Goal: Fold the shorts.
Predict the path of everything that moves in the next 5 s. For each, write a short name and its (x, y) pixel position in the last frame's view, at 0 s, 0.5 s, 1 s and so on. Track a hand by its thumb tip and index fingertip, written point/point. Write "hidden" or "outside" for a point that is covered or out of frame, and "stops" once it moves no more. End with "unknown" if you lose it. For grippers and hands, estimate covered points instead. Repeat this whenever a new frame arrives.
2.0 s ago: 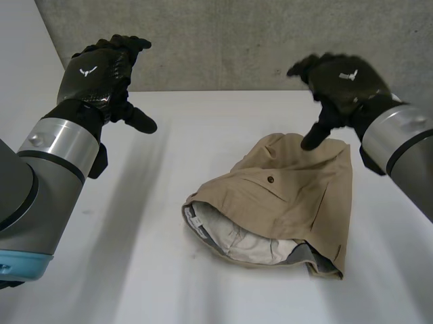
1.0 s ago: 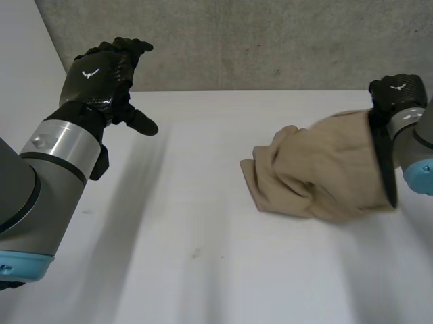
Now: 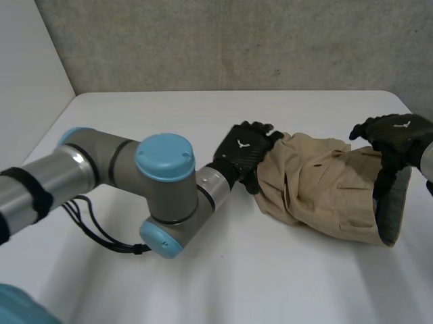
tan shorts: (330, 186) (315, 181) (261, 160) (250, 197) (254, 199) (249, 204) (231, 176) (200, 97) (203, 149) (204, 164) (202, 171)
left robot hand: (255, 192)/(281, 136) (251, 168)/(267, 136) (215, 101)/(228, 65) (186, 176)/(200, 120) (175, 224)/(184, 167) (175, 207)/(180, 175) (172, 167)/(175, 148) outside (137, 84)/(140, 59) (156, 187)/(166, 147) (167, 275)/(182, 229)
right robot hand: (377, 196)/(351, 137) (359, 168)/(350, 152) (361, 98)/(353, 75) (328, 143)/(318, 90) (353, 167)/(331, 99) (293, 241)/(268, 187) (286, 211)/(277, 191) outside (301, 80)/(292, 55) (304, 154)/(286, 122) (293, 202)/(269, 170)

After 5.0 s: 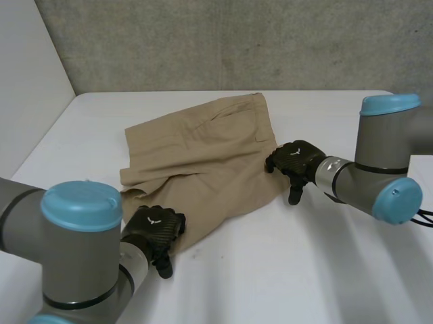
tan shorts: (202, 171) (200, 165) (205, 167) (222, 179) (239, 191) (237, 189) (231, 63) (228, 154) (246, 210) (249, 193) (252, 177)
left robot hand: (167, 275)/(182, 229) (160, 245)/(170, 210) (157, 225)/(165, 201) (158, 212)/(167, 190) (159, 199)/(169, 179) (164, 187)/(172, 169) outside (155, 171)/(166, 145) (157, 263)/(178, 231) (180, 202)/(195, 169) (204, 142)/(212, 108)
right robot hand: (293, 202)/(269, 170) (283, 186)/(265, 162) (287, 180)/(274, 164) (306, 199)/(291, 178) (325, 218)/(308, 193) (319, 196)/(307, 179) outside (319, 170)/(301, 147) (350, 255)/(314, 227) (344, 204)/(318, 165) (337, 153)/(322, 103)

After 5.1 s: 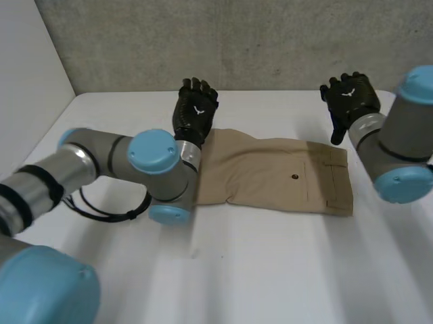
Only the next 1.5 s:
tan shorts: (253, 173) (253, 173) (285, 179) (261, 184)
left robot hand: (208, 130)/(216, 95) (183, 188)/(191, 119) (176, 194)/(184, 126) (179, 166)/(186, 97)
right robot hand: (336, 142)/(323, 91) (332, 215)/(321, 180) (385, 179)/(366, 152) (260, 180)/(248, 159)

